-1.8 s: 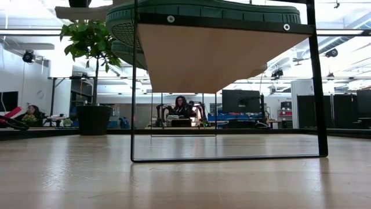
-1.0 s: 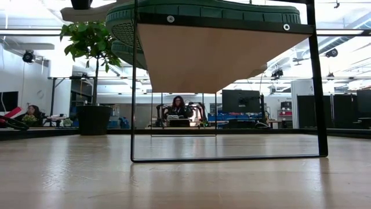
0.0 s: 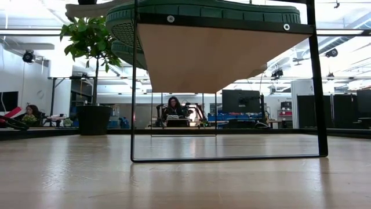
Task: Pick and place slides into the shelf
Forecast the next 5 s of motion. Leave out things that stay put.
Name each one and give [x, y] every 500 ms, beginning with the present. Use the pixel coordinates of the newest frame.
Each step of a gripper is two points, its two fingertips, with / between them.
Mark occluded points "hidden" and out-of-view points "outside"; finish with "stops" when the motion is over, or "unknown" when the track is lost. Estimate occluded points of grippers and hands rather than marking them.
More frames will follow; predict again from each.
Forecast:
beige slide sandal: [130, 9] [145, 24] hidden hidden hidden [213, 60] stops
robot's right gripper: [169, 4]/[169, 6] [176, 17]/[177, 18] [206, 27]/[206, 28] [226, 47]/[227, 47] [239, 58]/[240, 59] [241, 63]/[241, 63] [241, 68]/[241, 68] [239, 65]/[241, 68] [235, 60]/[242, 70] [231, 43]/[238, 55] [235, 47]/[244, 60]

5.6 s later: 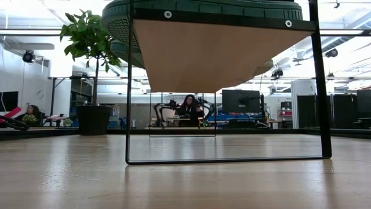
robot's left gripper: outside outside outside [103, 3]/[103, 3] [87, 16]/[87, 16] [91, 51]/[91, 51] [91, 56]/[91, 56] stops
robot's right gripper: [224, 32]/[229, 45] outside outside outside outside outside outside outside outside outside [297, 12]/[297, 12]

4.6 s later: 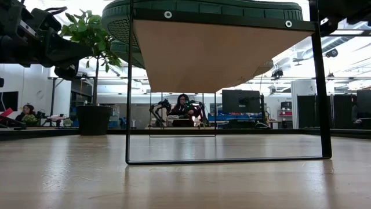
robot's right gripper: [305, 1]/[304, 1] [298, 16]/[298, 16] [297, 32]/[297, 32] [294, 38]/[294, 38] [290, 49]/[290, 49] stops

